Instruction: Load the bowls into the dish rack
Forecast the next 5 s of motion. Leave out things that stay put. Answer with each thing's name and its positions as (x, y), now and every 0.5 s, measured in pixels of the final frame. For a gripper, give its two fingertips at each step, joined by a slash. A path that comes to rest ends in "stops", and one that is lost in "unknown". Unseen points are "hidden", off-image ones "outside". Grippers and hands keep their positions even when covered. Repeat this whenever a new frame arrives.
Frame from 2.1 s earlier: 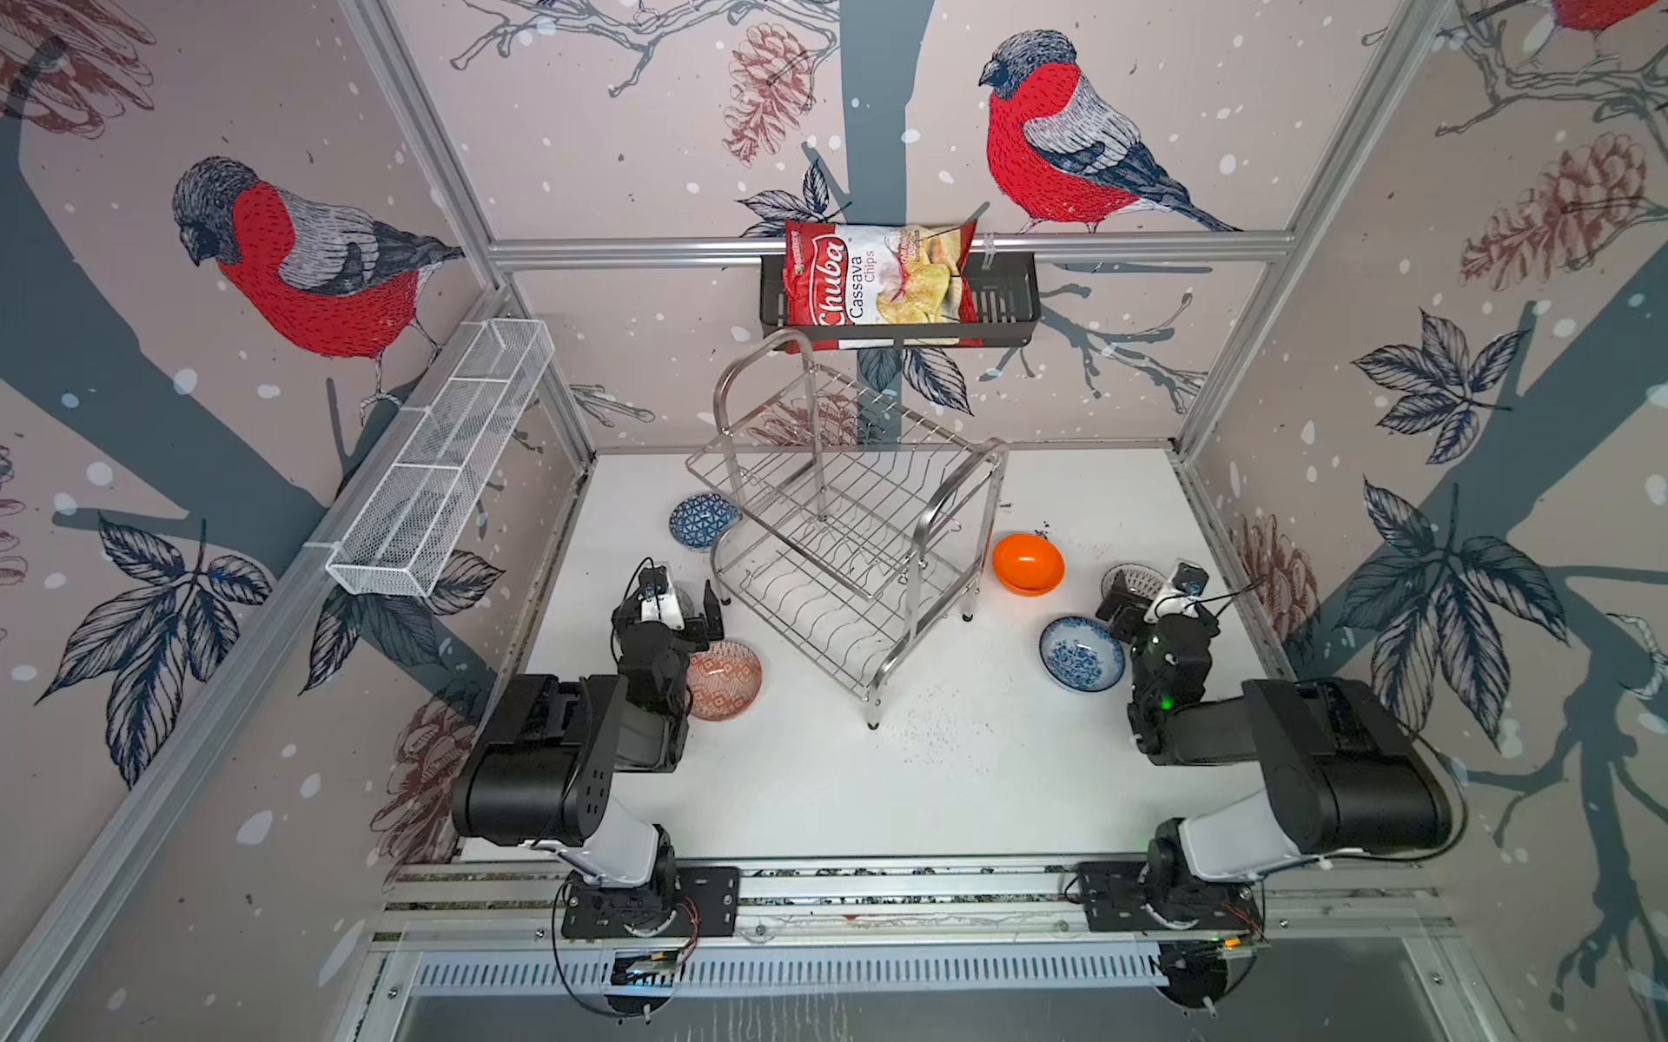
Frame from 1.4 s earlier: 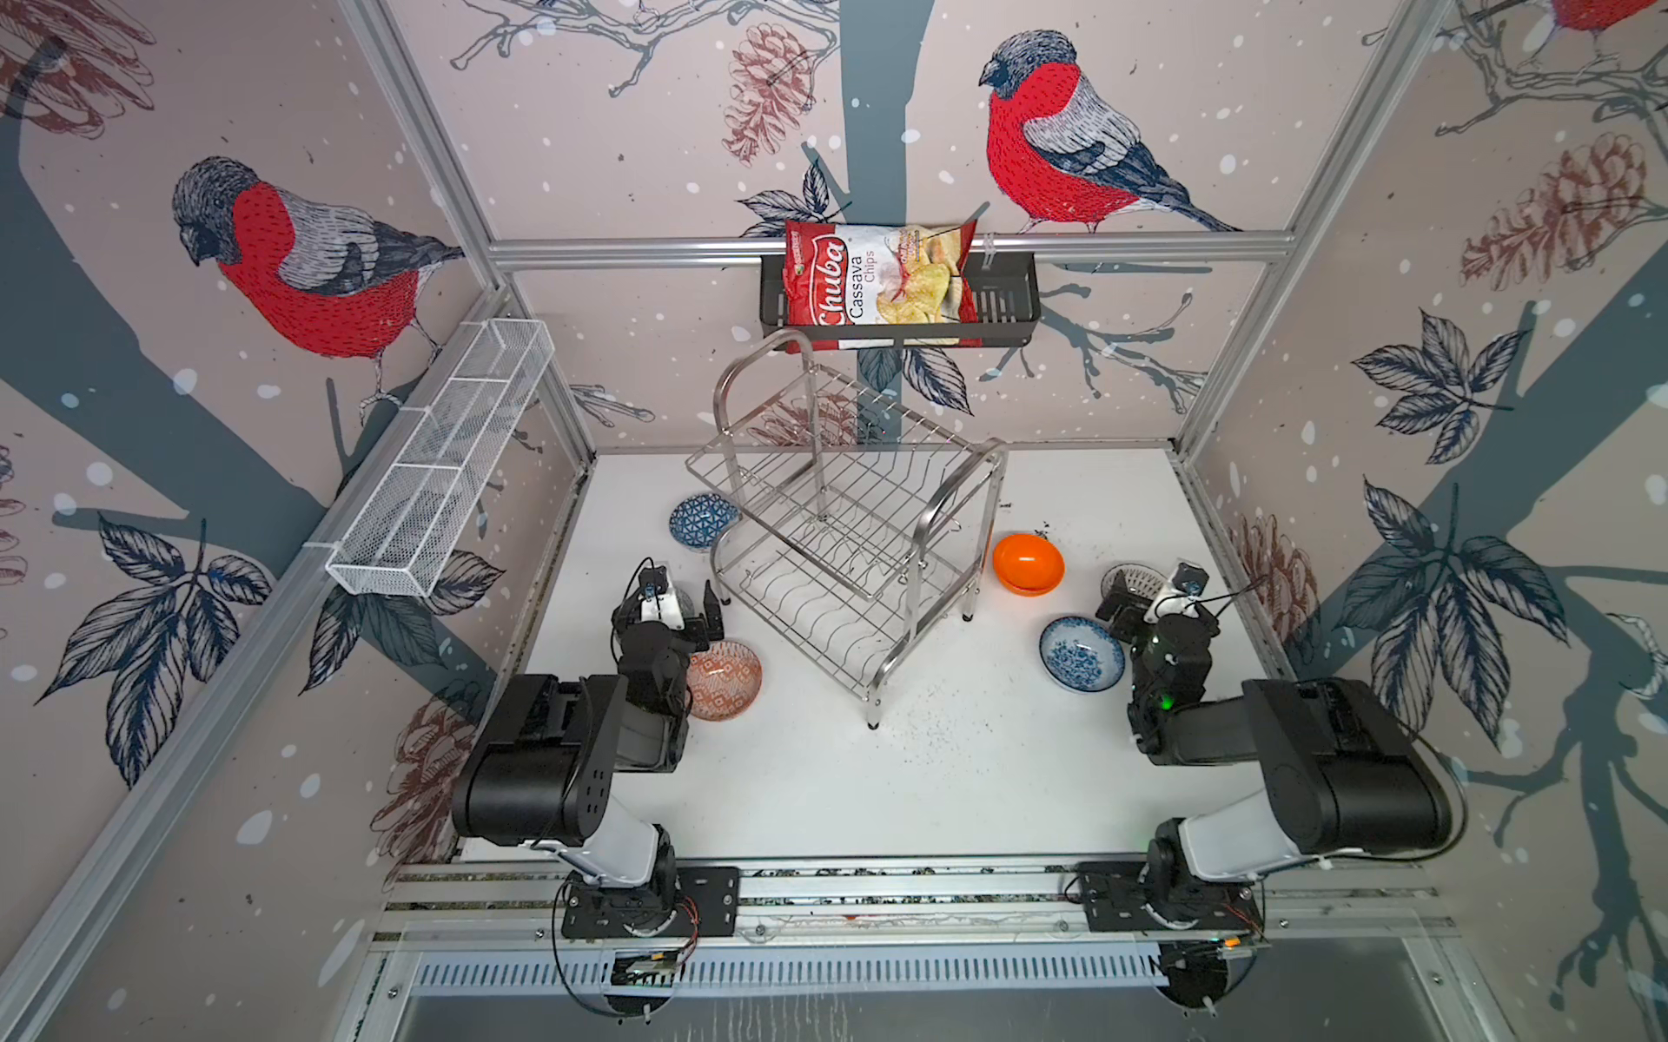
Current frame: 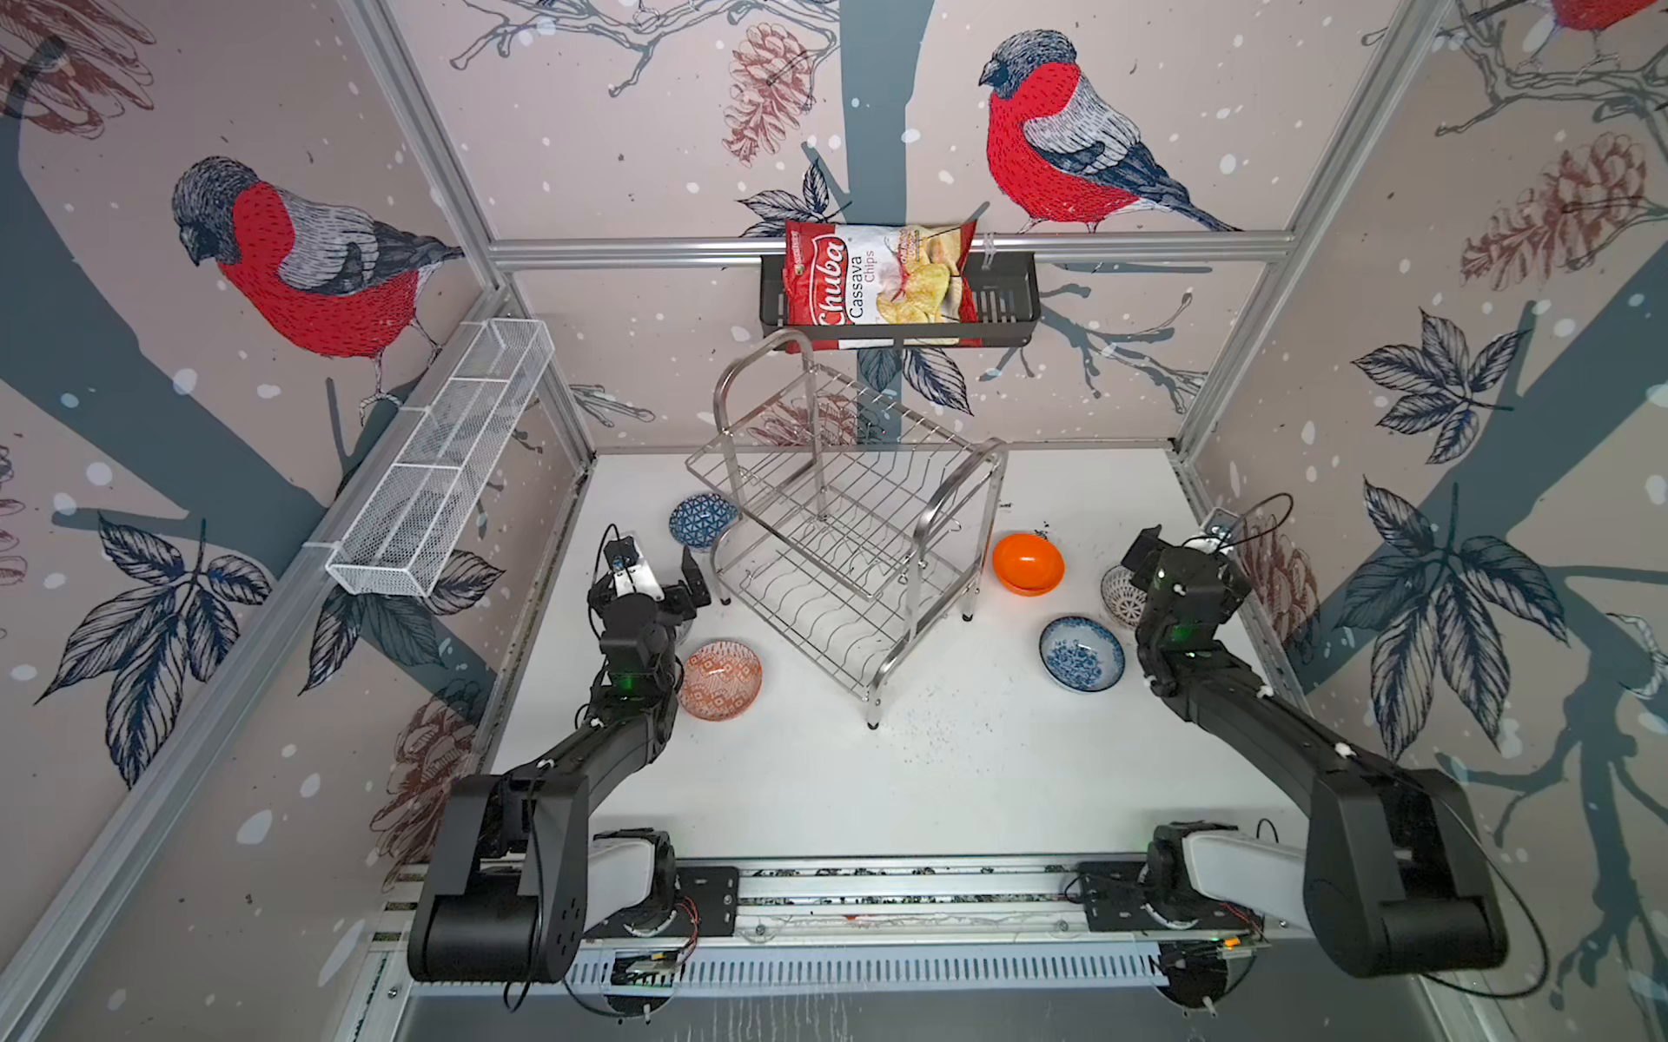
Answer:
two-tier metal dish rack: (855, 526) (855, 526) (855, 526) (855, 526) (855, 526) (851, 524) (838, 518) (851, 510) (880, 500) (882, 481) (881, 472)
robot's left gripper: (619, 566)/(685, 549) (632, 534)/(695, 511) (658, 604)/(712, 567) (688, 645)/(738, 607) (705, 669)/(753, 629) (714, 669)/(759, 628) (719, 669)/(763, 627) (725, 656)/(769, 615) (739, 632)/(789, 596) stops
robot's right gripper: (1159, 531)/(1227, 565) (1121, 530)/(1183, 564) (1024, 561)/(1081, 593) (974, 595)/(1024, 632) (948, 594)/(988, 627) (925, 586)/(947, 605) (938, 554)/(948, 561) (955, 519)/(963, 523) (965, 505)/(973, 508) (963, 483)/(970, 485) (961, 477)/(968, 481)

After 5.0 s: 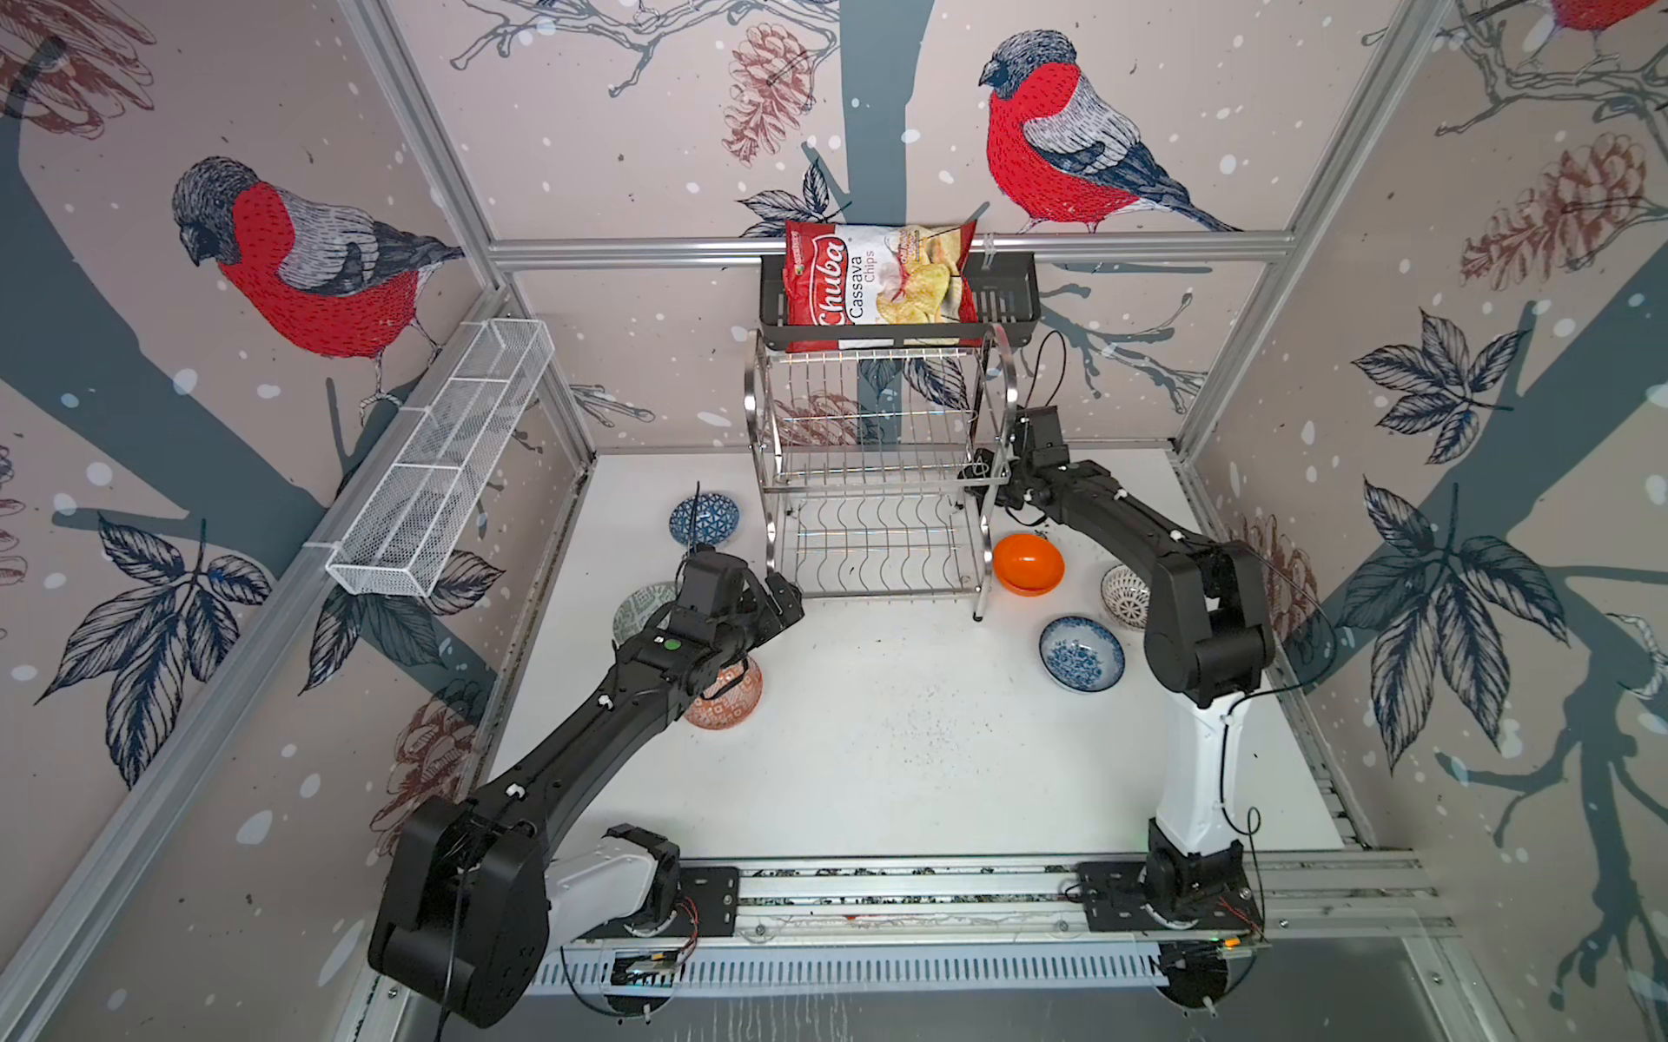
red patterned bowl with blue-white outside: (719, 688) (719, 688) (719, 688) (719, 688) (719, 688) (719, 688) (716, 686) (744, 678) (810, 661) (871, 646) (878, 646)
robot's left gripper: (746, 626)/(797, 593) (747, 618)/(800, 588) (745, 607)/(800, 581) (742, 607)/(798, 582) (740, 624)/(797, 599) (725, 669)/(774, 653) (733, 679)/(765, 671) (756, 673)/(761, 673) (864, 668)/(868, 669) (906, 656)/(910, 657) (907, 644)/(938, 651)
robot's right gripper: (960, 477)/(968, 480) (958, 472)/(968, 477) (965, 470)/(986, 482) (985, 474)/(1013, 490) (1007, 514)/(1056, 540) (1018, 562)/(1069, 588) (1009, 572)/(1059, 597) (1011, 560)/(1062, 586) (1030, 568)/(1080, 596) (1056, 575)/(1106, 607) (1055, 573)/(1105, 605)

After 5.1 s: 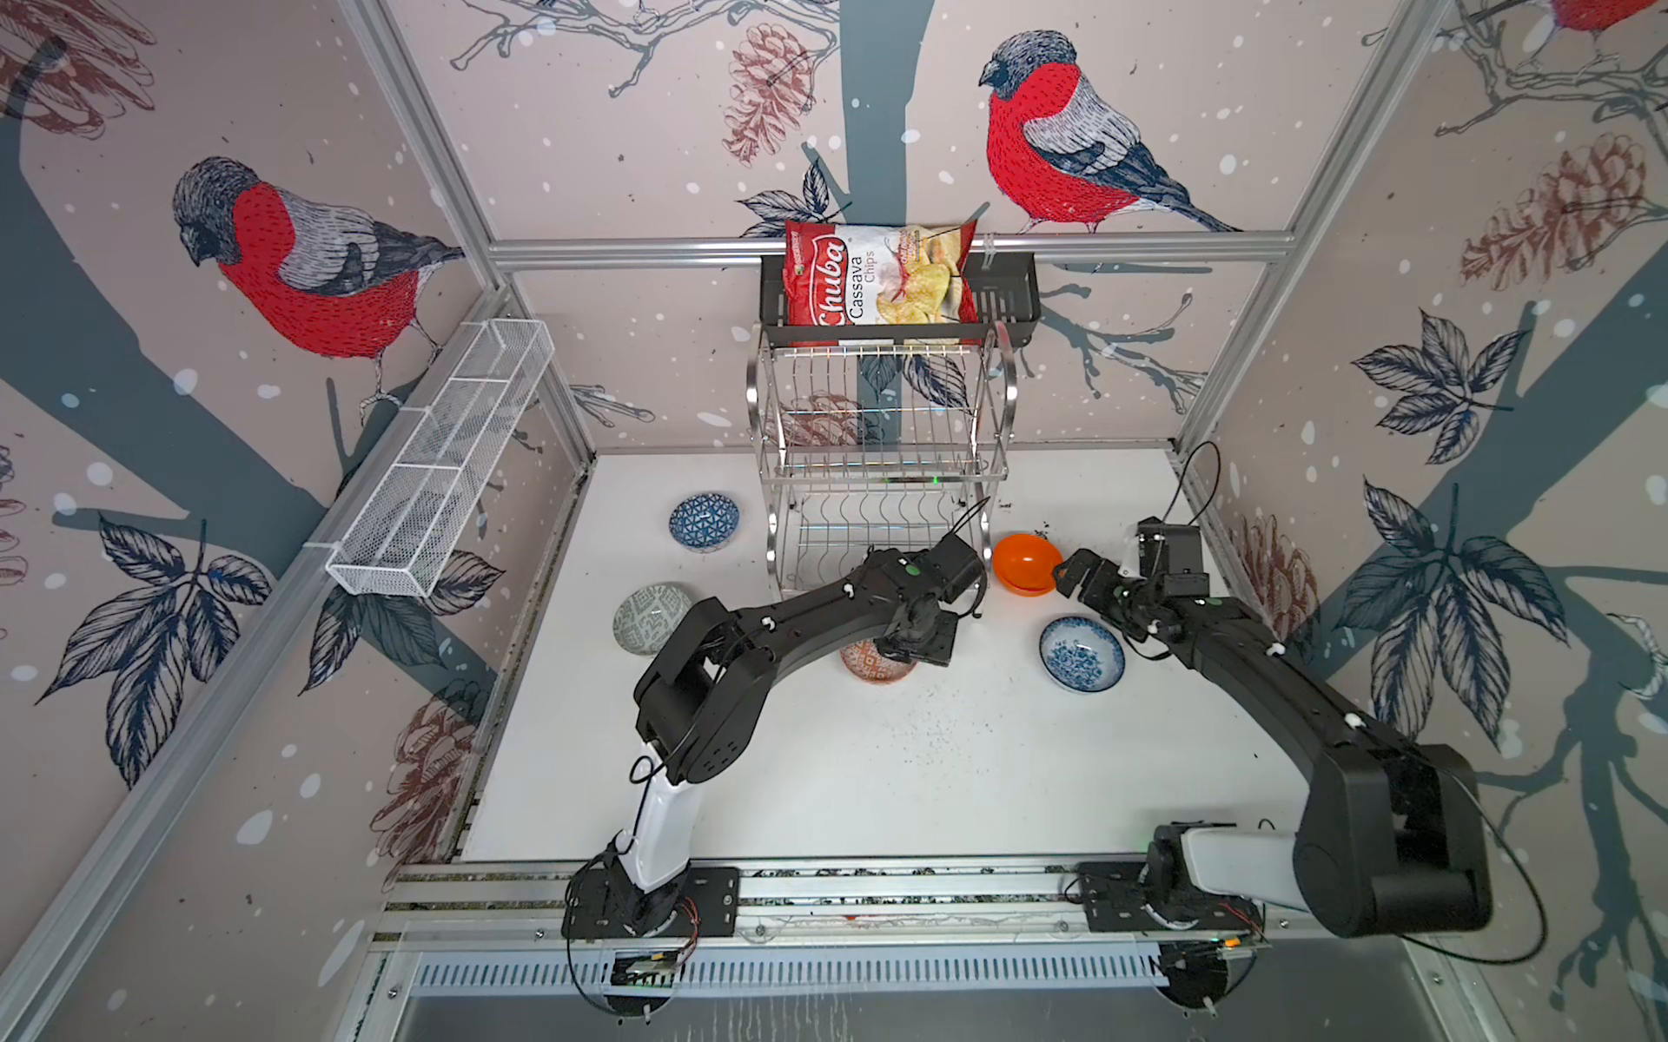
red patterned bowl with blue-white outside: (878, 646) (880, 644) (880, 643) (878, 643) hidden hidden (897, 643) (890, 628) (870, 598) (848, 569) (839, 548)
robot's left gripper: (904, 643)/(940, 651) (828, 627)/(889, 629) (779, 656)/(839, 640) (775, 664)/(830, 639) (741, 685)/(785, 643) (739, 702)/(783, 658) (740, 707)/(783, 663) (746, 671)/(786, 628) (757, 638)/(795, 596) (759, 612)/(799, 574) (758, 597)/(799, 565)
robot's right gripper: (1055, 572)/(1105, 603) (1019, 575)/(1074, 596) (956, 621)/(1012, 624) (883, 644)/(934, 632) (826, 661)/(862, 643) (840, 669)/(854, 662) (854, 643)/(857, 642) (859, 631)/(862, 630) (855, 585)/(857, 584) (845, 558)/(847, 558) (839, 536)/(840, 537)

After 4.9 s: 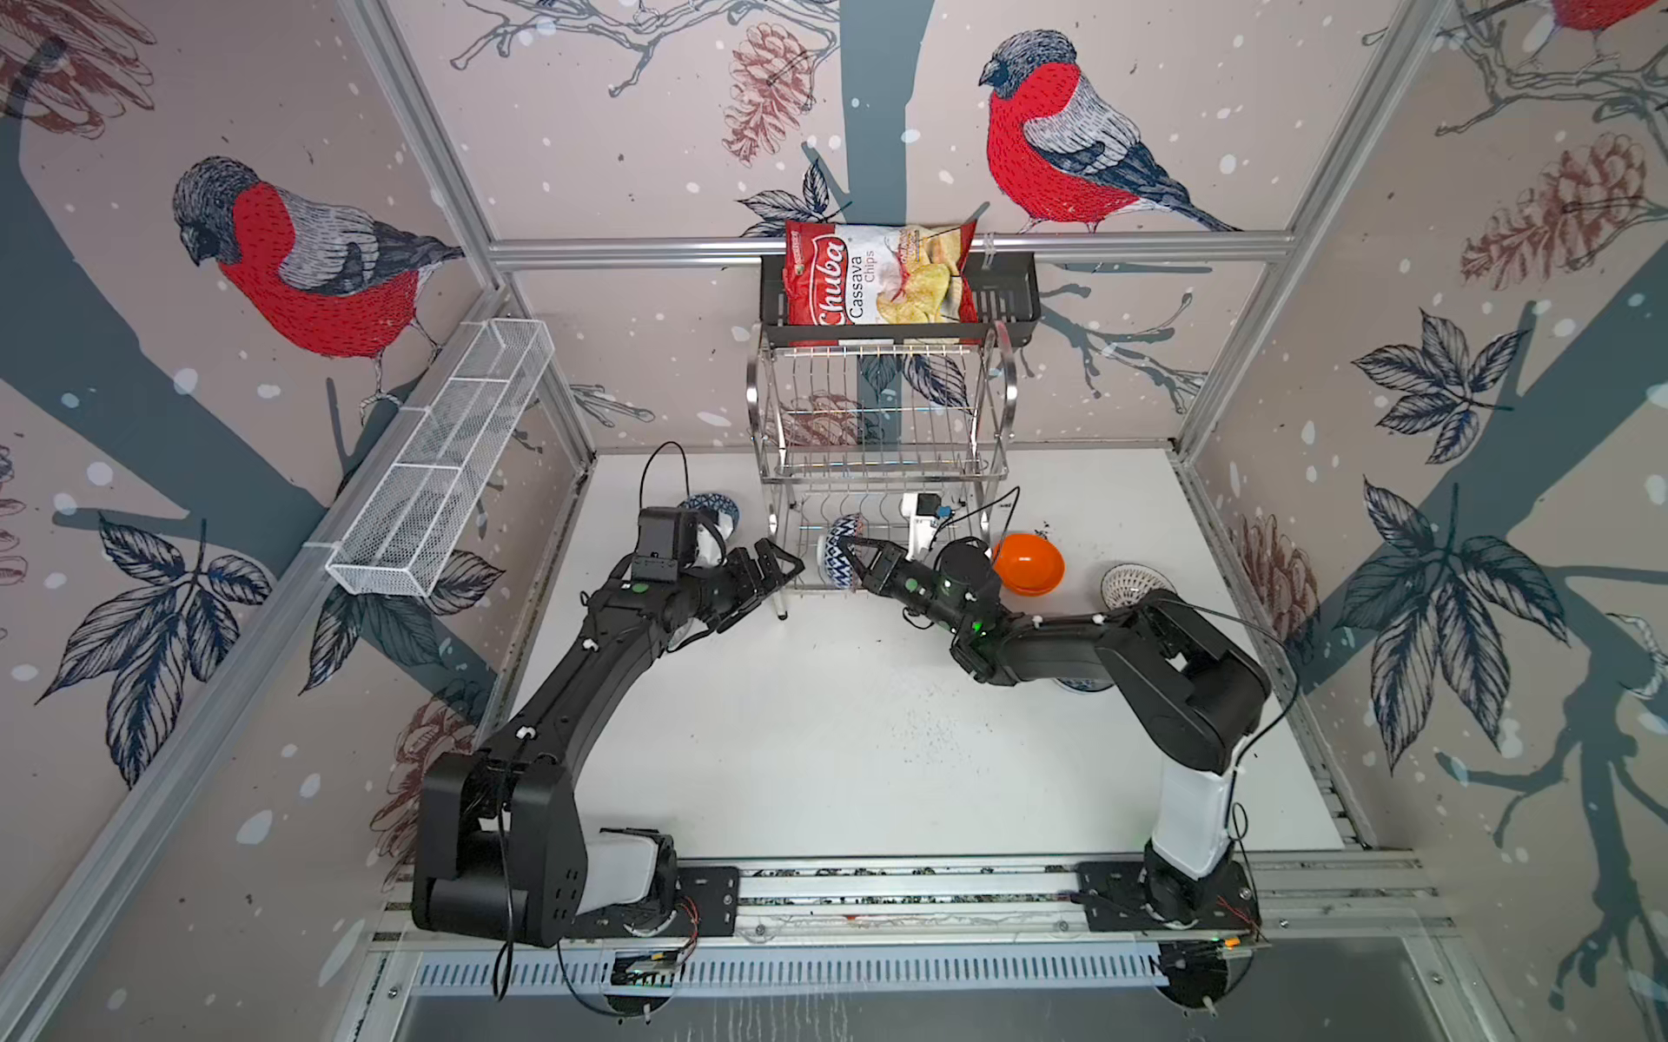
red patterned bowl with blue-white outside: (842, 552) (829, 531) (822, 523) (815, 515) (808, 505) stops
robot's right gripper: (840, 540)/(842, 540) (826, 515)/(827, 516) (814, 502)/(815, 504) (812, 488)/(813, 489) stops

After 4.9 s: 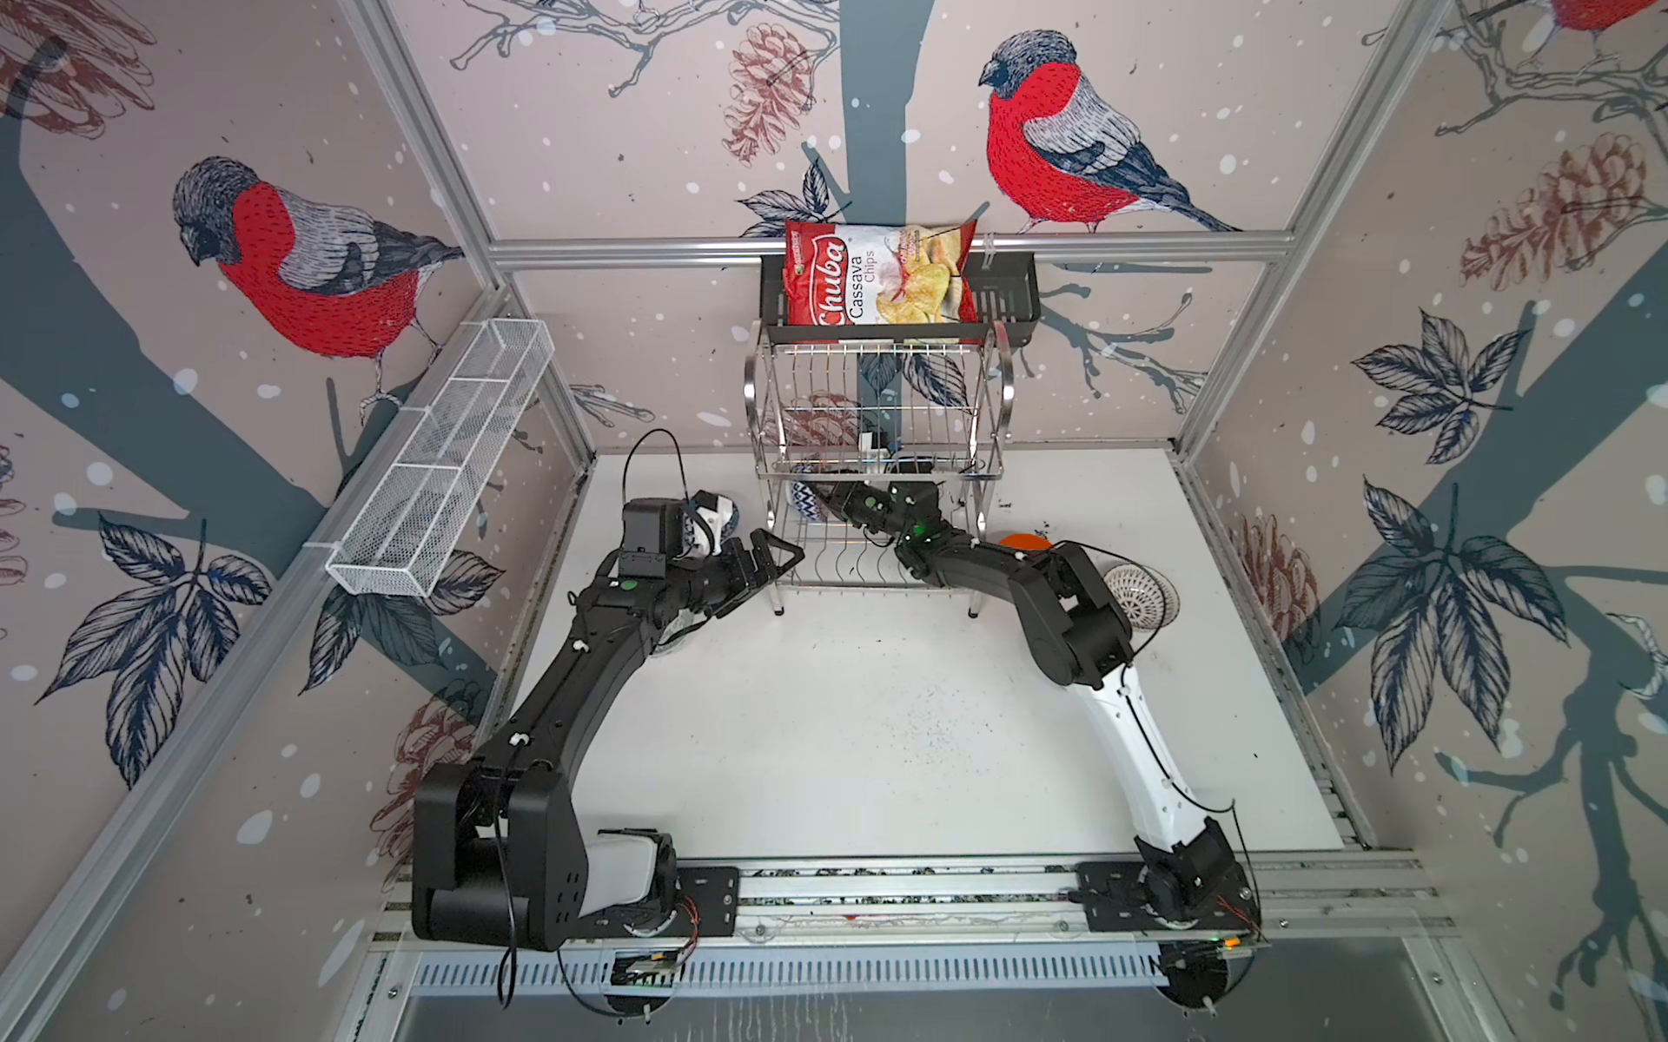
robot's left gripper: (763, 581)/(801, 554) (763, 584)/(801, 555) (761, 587)/(799, 558) (758, 589)/(797, 559) (756, 589)/(795, 560) (755, 592)/(794, 563) (753, 593)/(793, 564) (752, 597)/(792, 567) (793, 615)/(835, 586) (863, 641)/(914, 617) (893, 650)/(941, 624)
robot's right gripper: (803, 477)/(807, 482) (808, 482)/(812, 487) (811, 485)/(816, 491) (817, 489)/(825, 499) (816, 496)/(828, 509) (813, 505)/(830, 524) (817, 520)/(841, 543) (851, 527)/(885, 550) (929, 545)/(980, 566) (1014, 607)/(1078, 630) (1024, 647)/(1087, 668)

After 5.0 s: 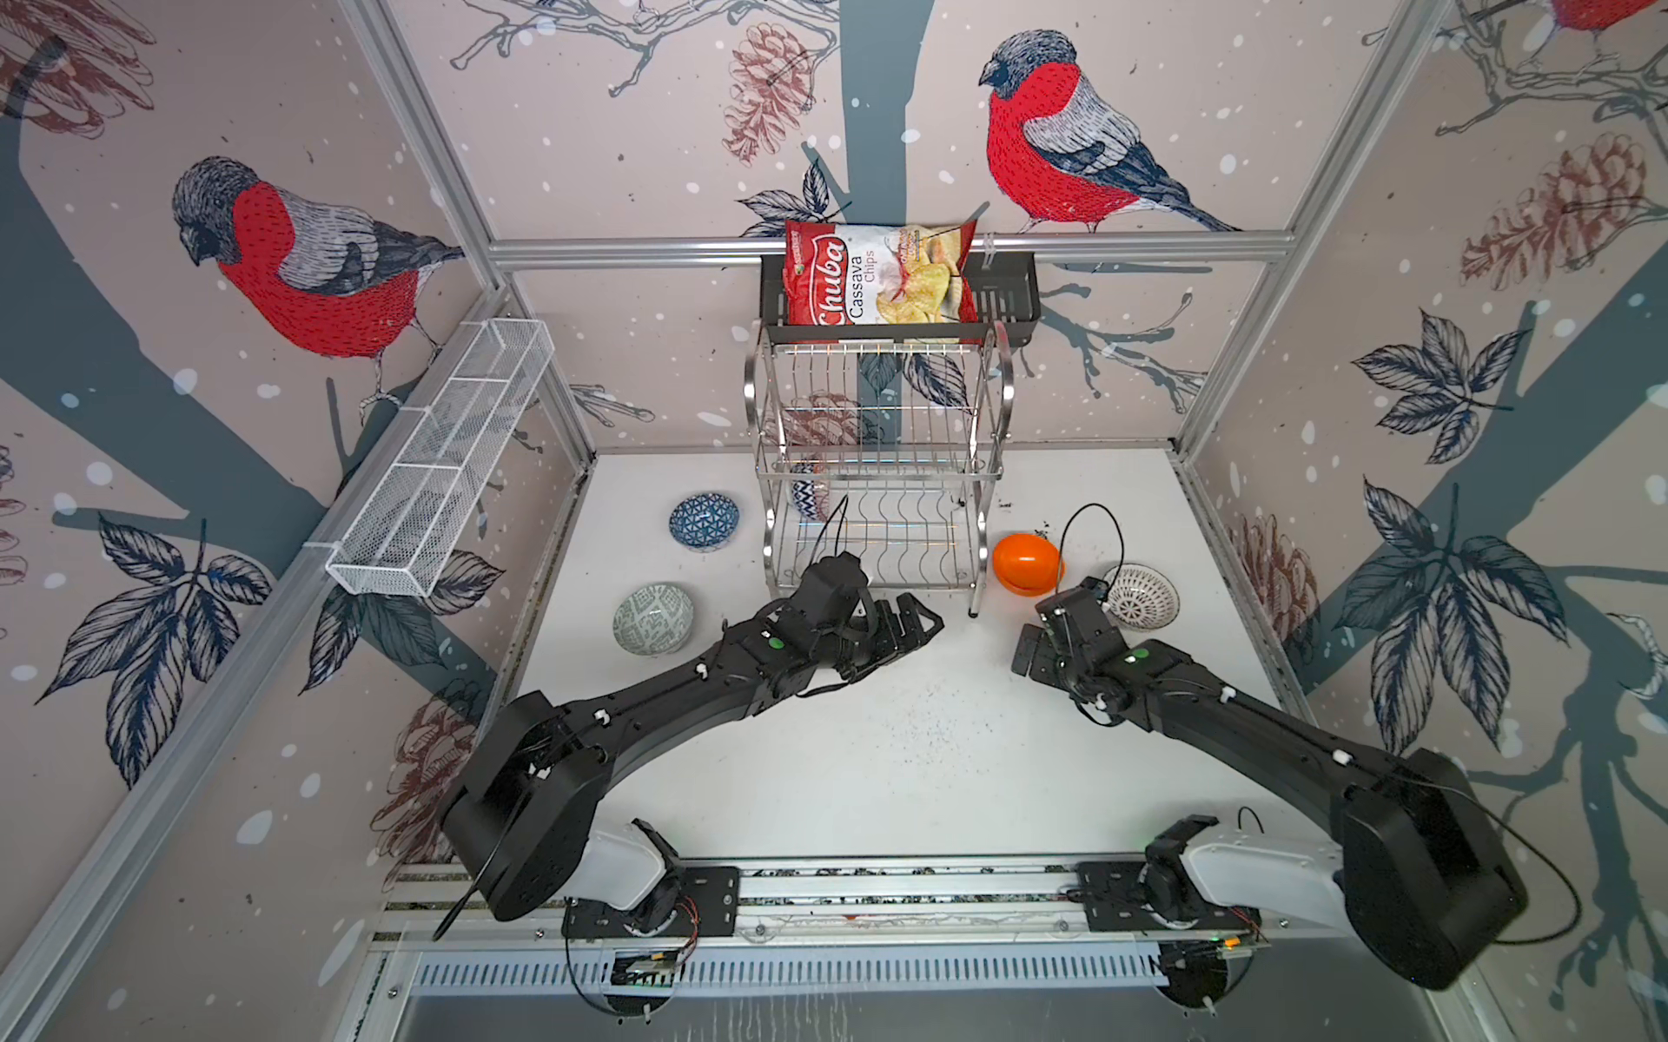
blue and white floral bowl: hidden hidden hidden hidden hidden (1058, 646) (1017, 636) (955, 606) (896, 573) (870, 557) (870, 548)
robot's left gripper: (893, 650)/(941, 624) (898, 652)/(944, 624) (897, 648)/(943, 619) (894, 648)/(940, 618) (893, 636)/(940, 606) (839, 617)/(884, 585) (784, 608)/(826, 573) (766, 610)/(804, 572) (747, 589)/(778, 549) (754, 572)/(783, 533) (759, 574)/(788, 537)
robot's right gripper: (1024, 647)/(1087, 668) (1021, 652)/(1070, 662) (1031, 654)/(1058, 658) (1045, 646)/(1052, 647) (1033, 639)/(1038, 640) (1015, 628)/(1020, 629) (989, 629)/(994, 630) (929, 604)/(933, 605) (868, 559)/(871, 560) (845, 538)/(848, 538) (853, 533)/(855, 533)

